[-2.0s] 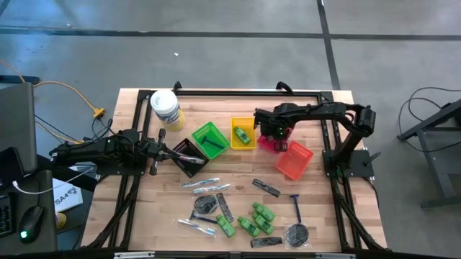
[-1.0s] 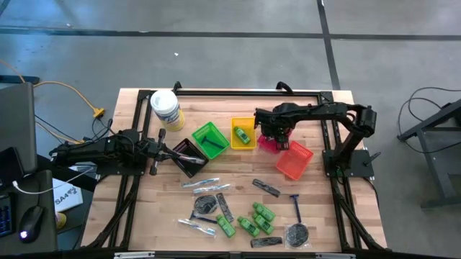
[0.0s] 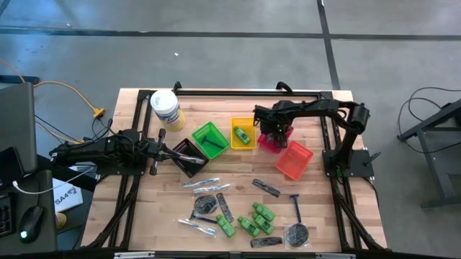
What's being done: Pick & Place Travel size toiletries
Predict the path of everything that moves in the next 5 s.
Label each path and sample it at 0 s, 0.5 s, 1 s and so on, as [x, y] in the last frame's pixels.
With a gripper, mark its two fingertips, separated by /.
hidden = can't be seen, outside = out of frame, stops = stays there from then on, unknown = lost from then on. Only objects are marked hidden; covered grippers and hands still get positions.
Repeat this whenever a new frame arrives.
robot's right gripper: [279, 138]/[278, 129] [278, 133]/[278, 133] [276, 128]/[276, 128] [273, 131]/[273, 131] [275, 135]/[275, 135] [275, 137]/[273, 131] [272, 132]/[271, 123] [259, 149]/[262, 143] [262, 147]/[267, 141] [265, 151]/[267, 146] [267, 152]/[267, 151]

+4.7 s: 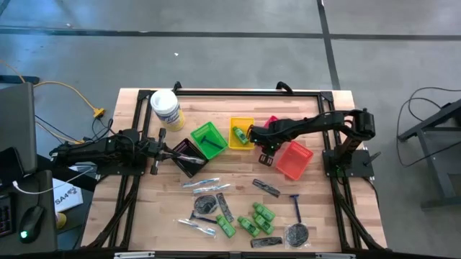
robot's right gripper: [266, 151]/[267, 149] [268, 153]/[268, 153] [268, 158]/[268, 156] [266, 162]/[268, 154] [261, 146]/[263, 138] [282, 143]/[282, 143] [290, 145]/[290, 145] [291, 145]/[291, 145] [290, 148]/[290, 148] [288, 150]/[288, 150] [287, 154]/[287, 154]

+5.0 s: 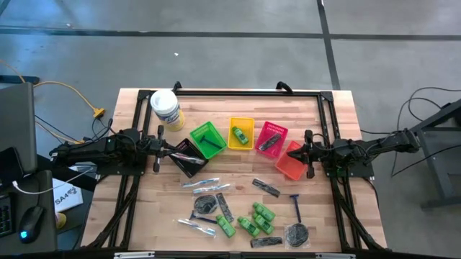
robot's right gripper: [287, 154]/[287, 154] [289, 162]/[289, 162] [289, 163]/[289, 162] [289, 163]/[288, 162] [289, 163]/[289, 162] [291, 159]/[291, 159] [285, 164]/[285, 164] [289, 194]/[289, 193] [290, 223]/[287, 212] [289, 227]/[286, 217] [289, 232]/[287, 224]

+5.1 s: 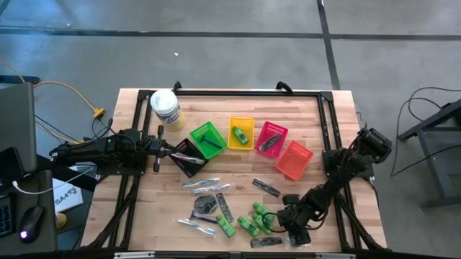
wrapped round black item: [297, 235] [297, 235] [297, 234] [292, 227] [277, 213] [267, 201] [263, 196] [263, 195] [263, 195] [263, 193] [262, 190]
wrapped black comb: [267, 188] [267, 188] [267, 188] [267, 188] [267, 188] [267, 186] [267, 186] [267, 185] [268, 184] [268, 181] [268, 178]
robot's right gripper: [290, 233]/[287, 224] [287, 229]/[286, 223] [286, 226]/[286, 226] [282, 222]/[282, 222] [278, 212]/[278, 212] [285, 198]/[285, 197] [272, 214]/[271, 211] [271, 215]/[267, 201] [270, 211]/[268, 199] [270, 201]/[270, 195] [271, 195]/[271, 195]

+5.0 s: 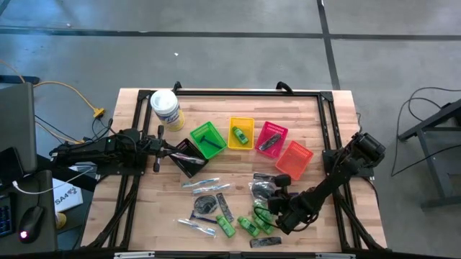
wrapped round black item: [262, 190] [262, 190] [262, 190] [260, 186] [259, 185] [263, 194] [267, 195] [273, 185] [284, 158] [286, 152] [285, 150]
robot's right gripper: [271, 195]/[271, 195] [277, 205]/[276, 199] [272, 198]/[272, 189] [269, 191]/[269, 185] [270, 189]/[270, 189] [277, 197]/[277, 196] [282, 192]/[282, 192] [284, 180]/[284, 180] [294, 155]/[294, 155] stops

